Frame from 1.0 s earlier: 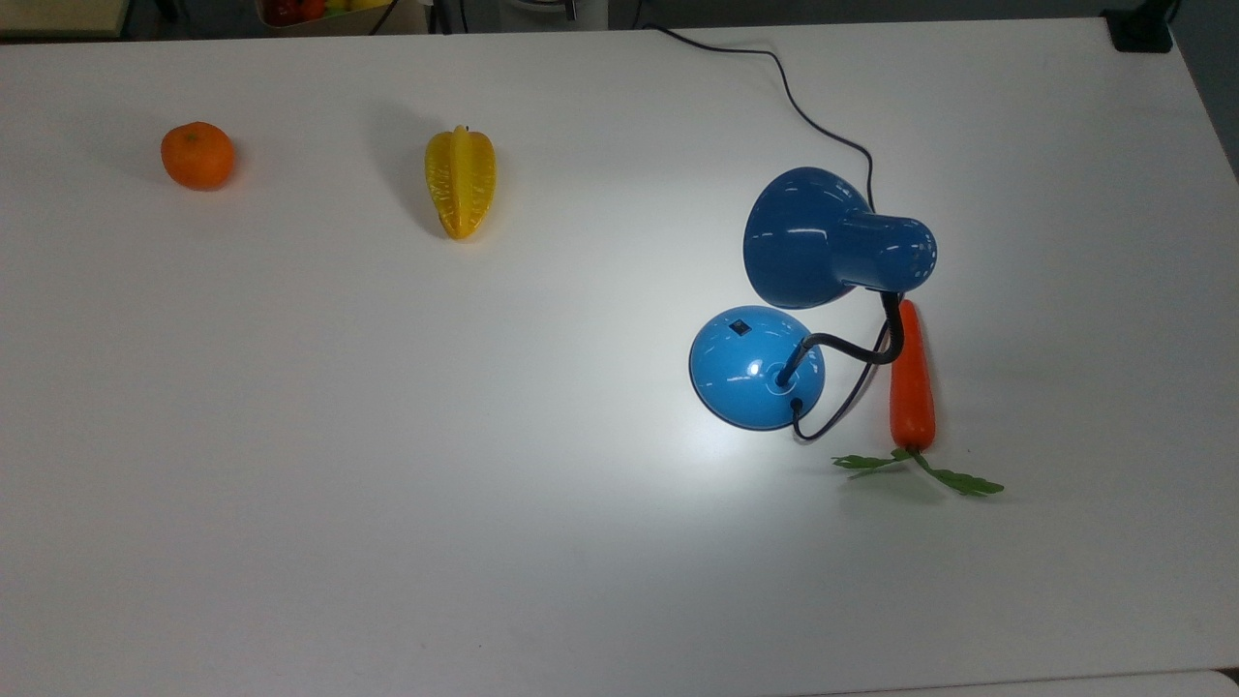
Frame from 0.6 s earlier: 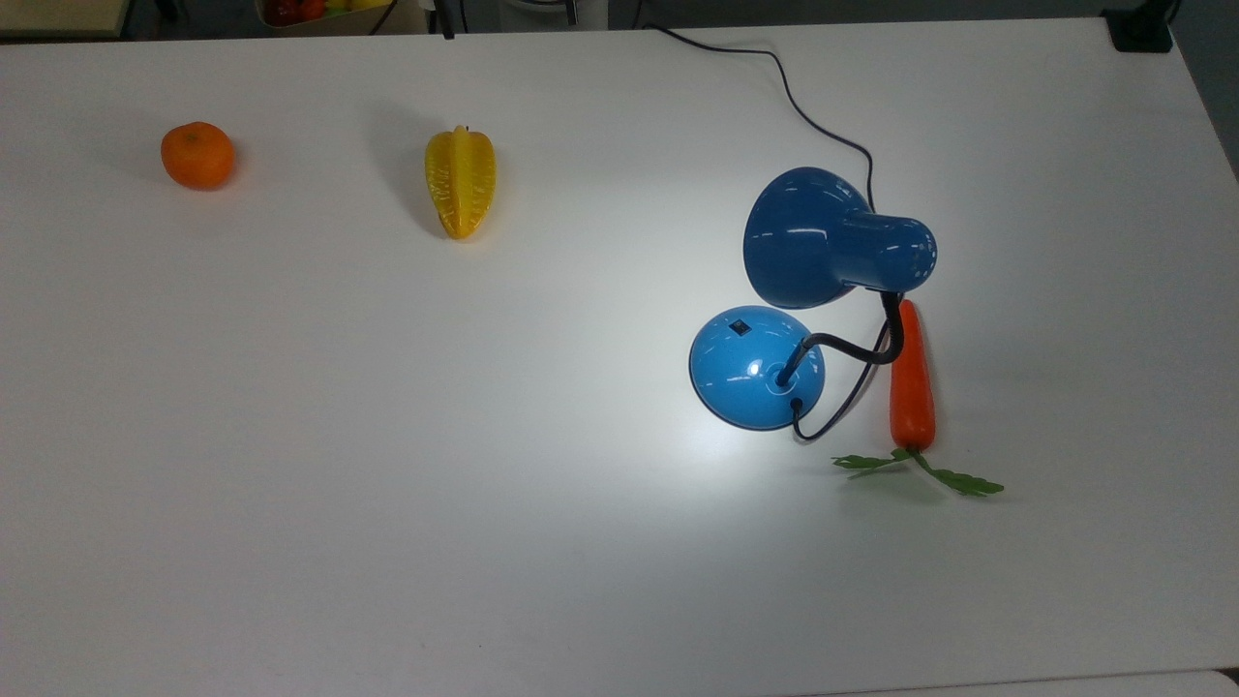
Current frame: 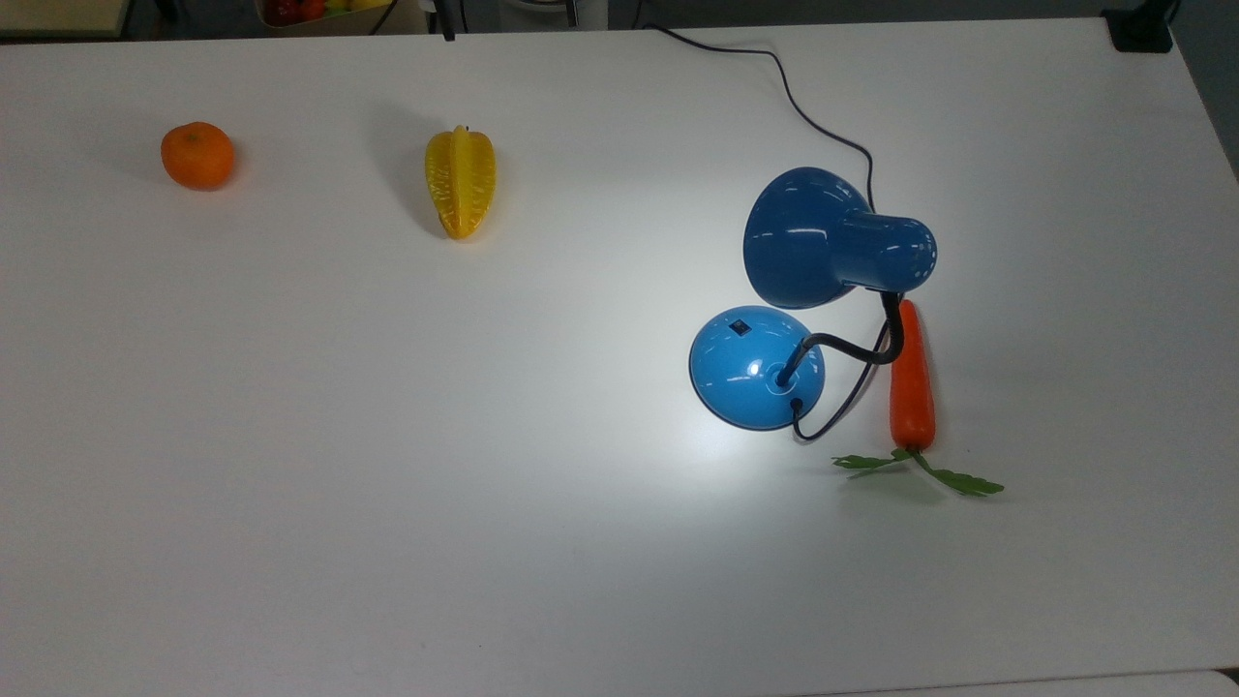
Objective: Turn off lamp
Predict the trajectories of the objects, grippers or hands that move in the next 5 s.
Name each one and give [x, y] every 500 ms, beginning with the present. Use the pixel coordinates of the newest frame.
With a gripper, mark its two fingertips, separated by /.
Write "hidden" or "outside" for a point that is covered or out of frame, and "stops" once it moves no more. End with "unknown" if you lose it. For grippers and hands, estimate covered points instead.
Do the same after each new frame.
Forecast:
gripper: [464, 30]/[571, 22] [474, 38]/[563, 30] [517, 45]/[528, 44] [538, 58]/[539, 58] [594, 127]/[595, 127] [625, 176]/[626, 175] [665, 235]/[666, 235] [713, 283]/[714, 283] [725, 320]/[725, 320] [729, 329]/[730, 328] [733, 332]/[734, 332]

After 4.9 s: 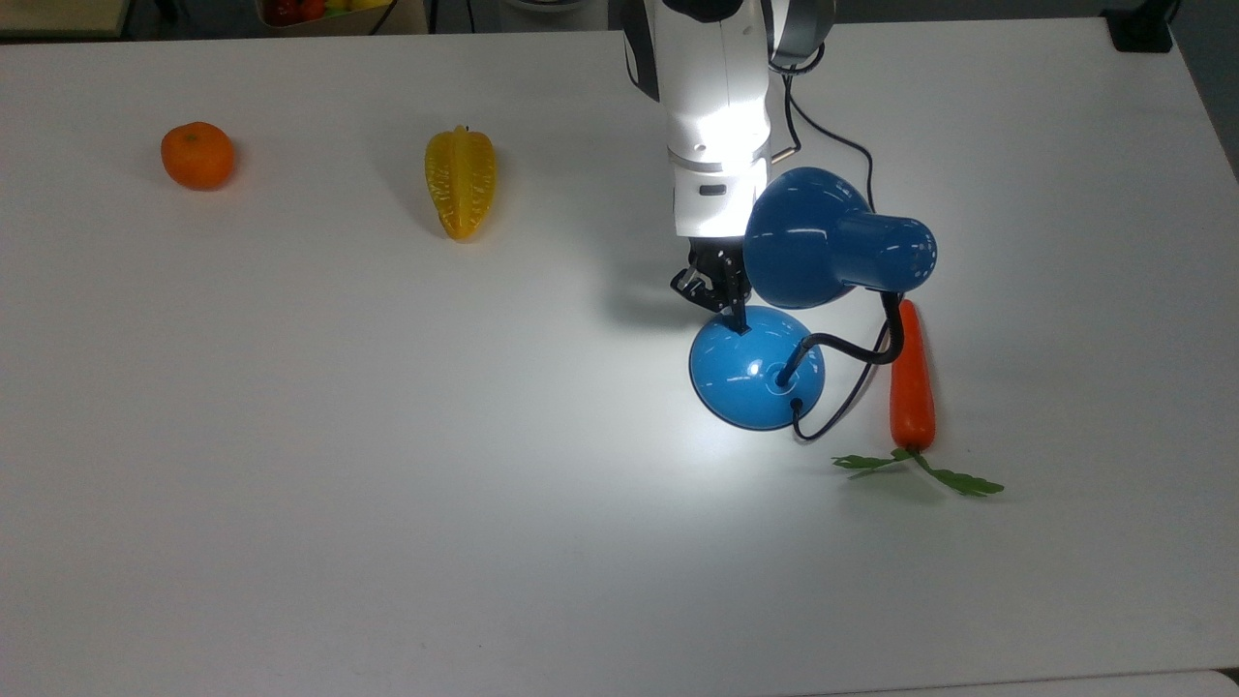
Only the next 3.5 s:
gripper: [733, 332]/[734, 331] [733, 333]/[733, 332] [732, 332]/[733, 332] [721, 310]/[722, 309] [675, 218]/[687, 212] [575, 99]/[658, 86] [491, 7]/[592, 8] outside

